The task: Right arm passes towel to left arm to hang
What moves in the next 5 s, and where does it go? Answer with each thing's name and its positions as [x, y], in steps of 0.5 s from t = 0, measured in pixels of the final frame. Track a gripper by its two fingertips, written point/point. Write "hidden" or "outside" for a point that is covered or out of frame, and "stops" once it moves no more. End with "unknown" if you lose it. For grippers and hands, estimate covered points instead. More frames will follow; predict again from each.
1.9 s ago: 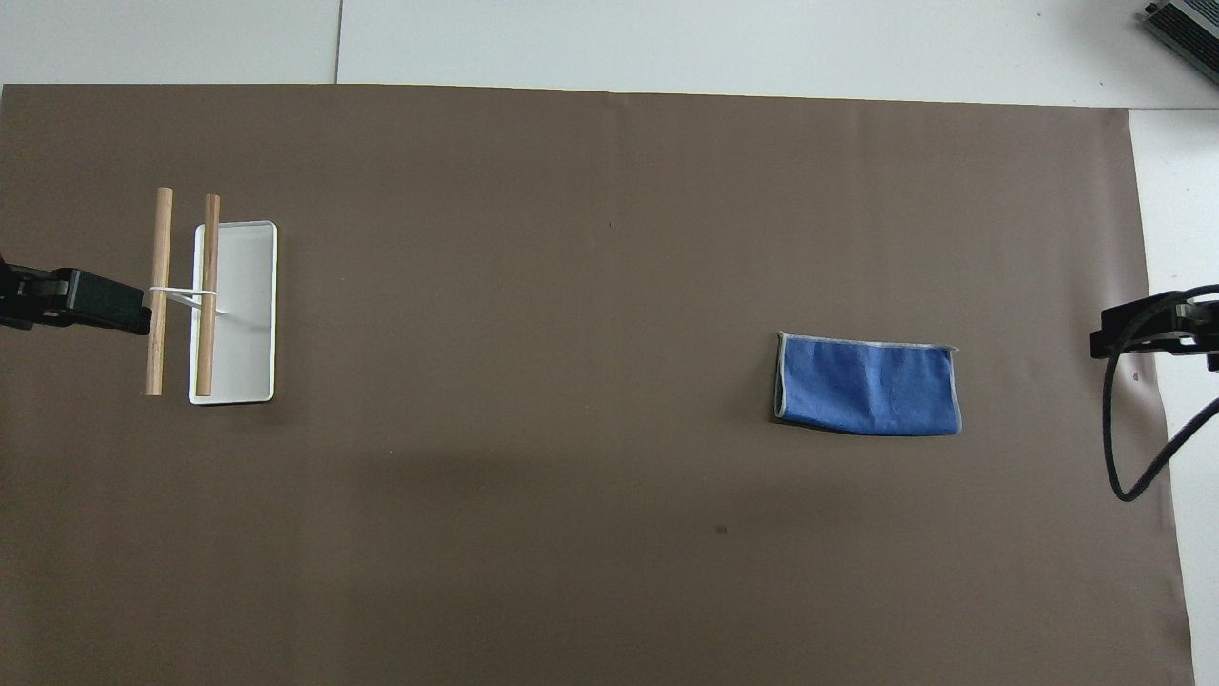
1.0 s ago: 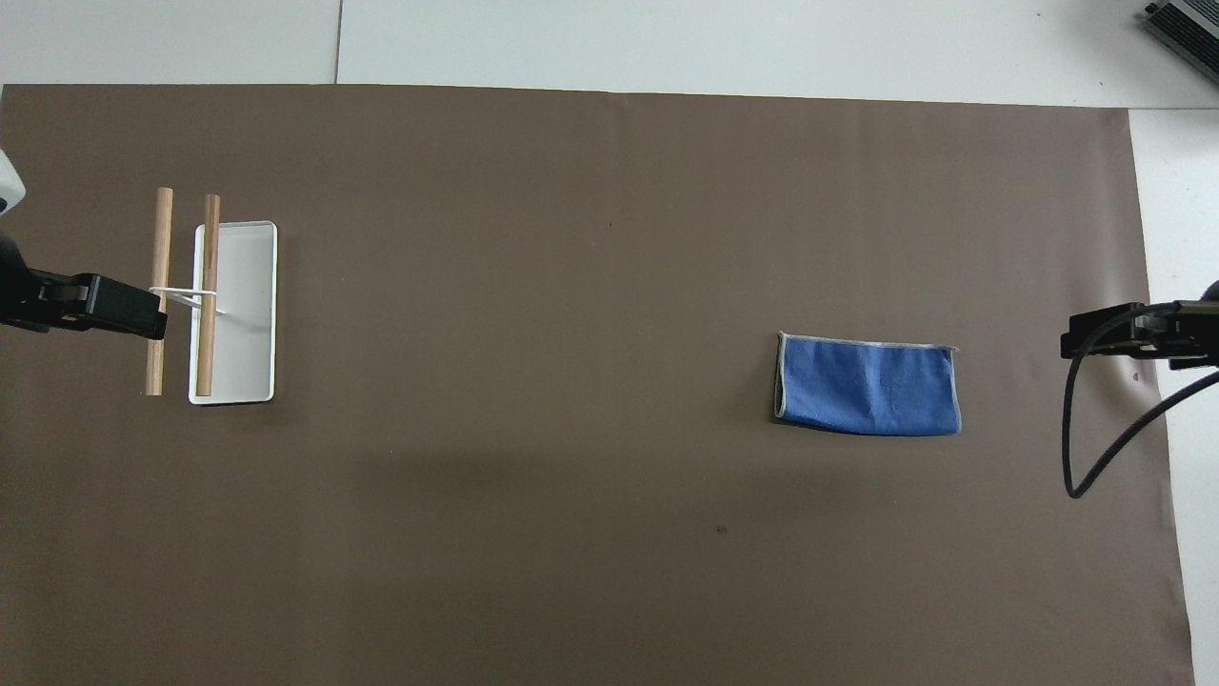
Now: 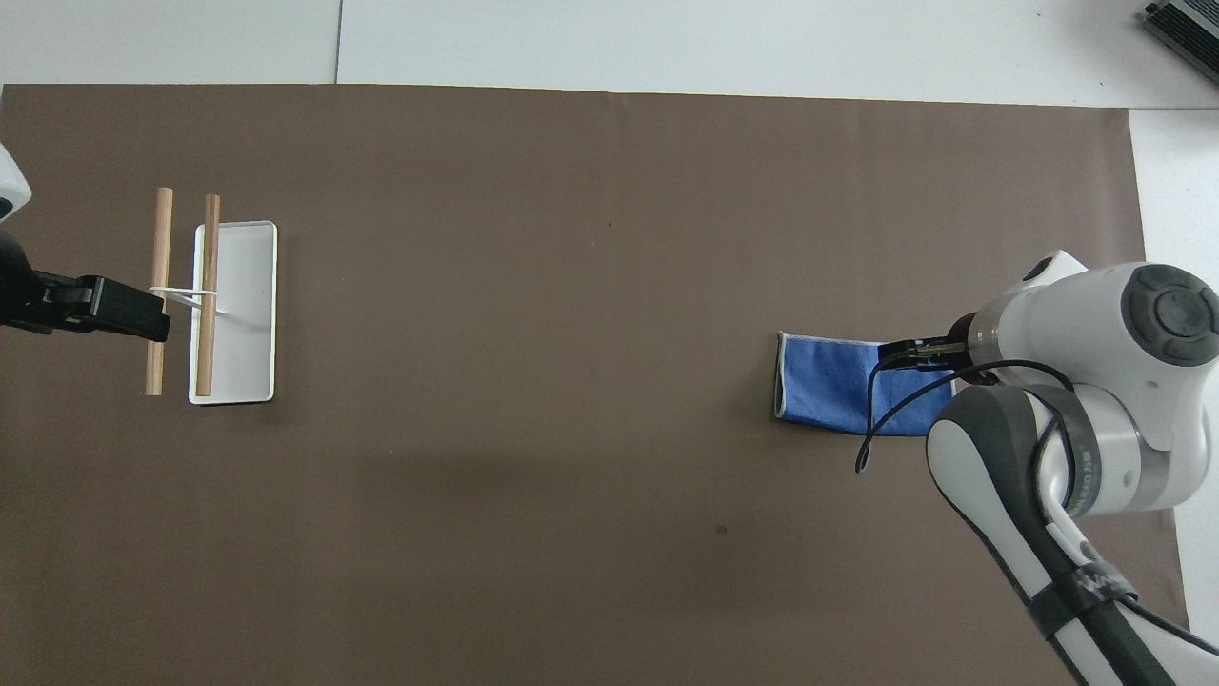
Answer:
blue towel: [869, 385] [869, 385] [869, 385] [869, 385] [869, 385] [869, 385] [869, 385] [867, 382] [854, 370] [799, 329] [746, 301]
robot's left gripper: [157, 327]/[49, 321] [157, 327]/[49, 321] [158, 328]/[50, 321] [162, 330]/[55, 323] [160, 323]/[53, 316] [172, 308]/[68, 302] [172, 304]/[68, 299] [179, 295]/[76, 291] [190, 274]/[90, 283] [216, 242]/[126, 276] [333, 227]/[263, 285]
robot's right gripper: [962, 355]/[888, 357] [954, 356]/[882, 357] [947, 355]/[877, 357] [940, 359]/[871, 362] [909, 365]/[843, 371] [903, 371]/[839, 377] [896, 372]/[840, 377] [873, 374]/[858, 375] [864, 361]/[861, 361] [830, 322]/[828, 322] [765, 288]/[763, 288]

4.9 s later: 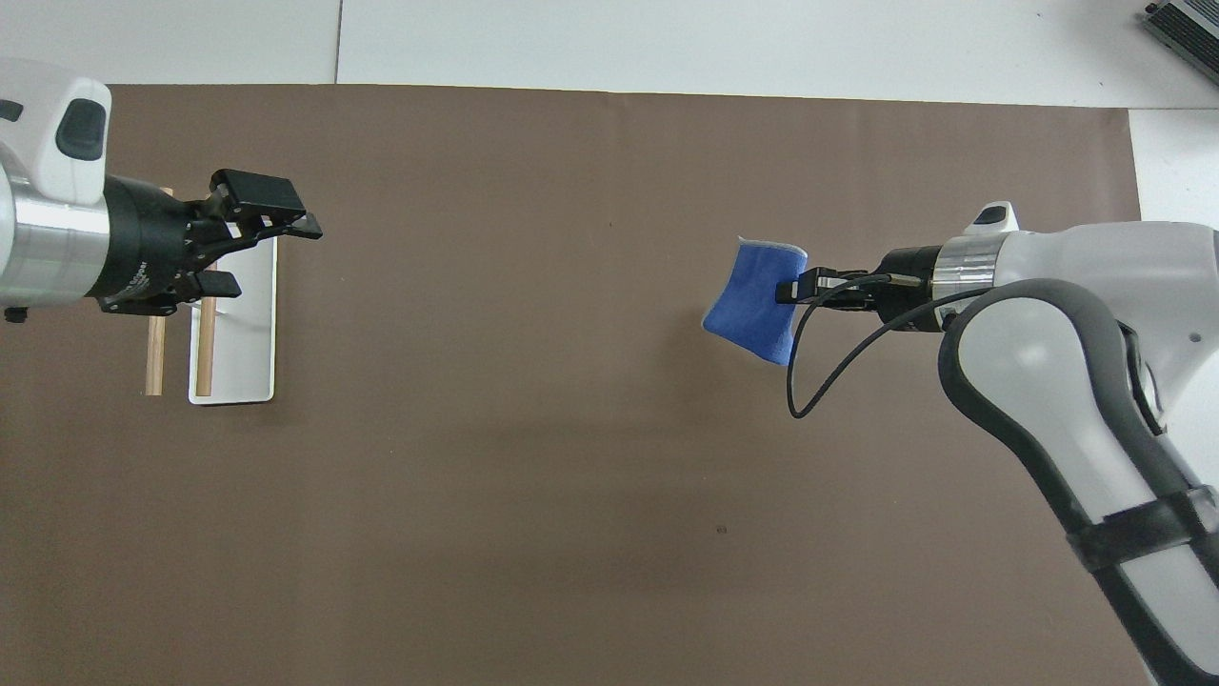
blue towel: [756, 301] [706, 299] [657, 288] [619, 293] [621, 293] [628, 288] [584, 299] [488, 268] [362, 244] [283, 241] [221, 245]
robot's left gripper: [306, 226]/[231, 280] [430, 233]/[374, 302] [525, 255]/[492, 332] [578, 259]/[561, 343] [589, 257]/[584, 321] [581, 278]/[581, 280] [544, 254]/[544, 257] [430, 211]/[430, 213] [296, 188]/[297, 190] [185, 196]/[186, 198] [89, 212]/[91, 214]
robot's right gripper: [783, 293]/[781, 292] [711, 290]/[710, 289] [674, 271]/[673, 270] [642, 279]/[641, 277] [643, 277]/[642, 276] [649, 270]/[648, 268] [687, 262]/[673, 247] [796, 284]/[733, 269] [907, 289]/[826, 289] [1082, 305]/[984, 298] outside/[1140, 315]

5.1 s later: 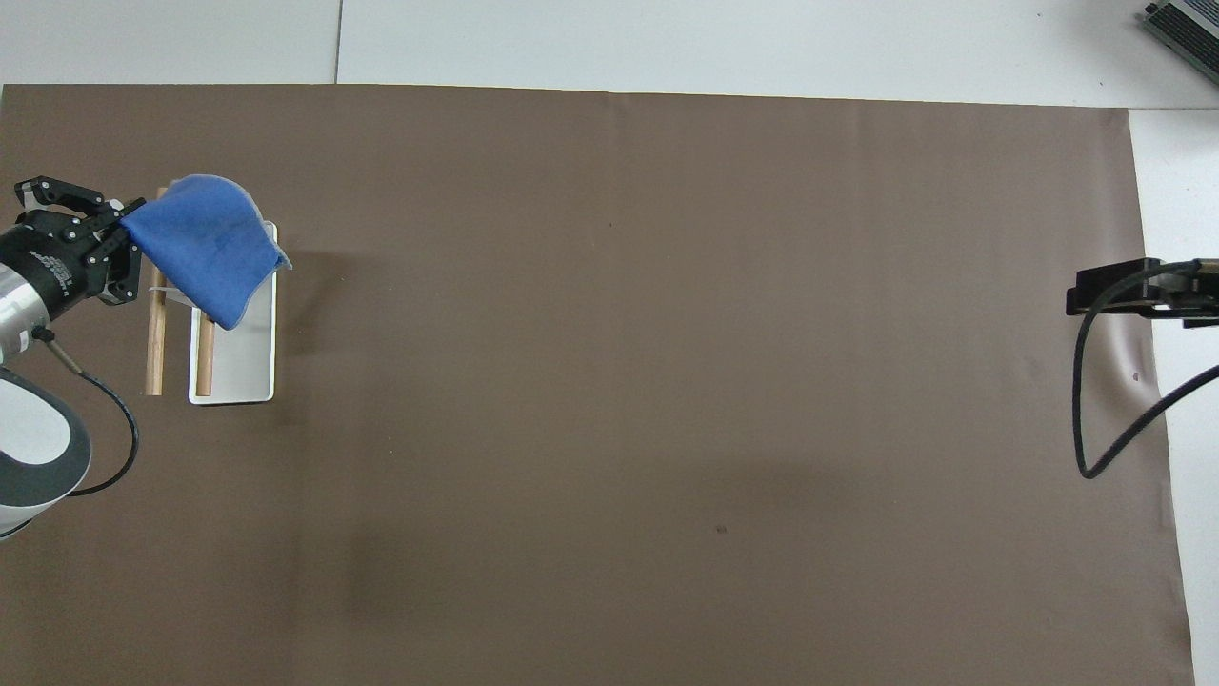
blue towel: [208, 246] [175, 269] [177, 277] [202, 278] stops
robot's left gripper: [78, 219]/[79, 221] [68, 260]/[70, 262] [43, 261]/[72, 287] outside/[48, 309] outside/[39, 278] [98, 157]/[99, 240] [190, 191]/[122, 234] [156, 224]/[57, 234] [120, 275]/[11, 270] [112, 302]/[2, 288] [114, 312]/[5, 295]
robot's right gripper: outside/[1145, 321] outside/[1116, 340] [1200, 366]/[1092, 353] stops

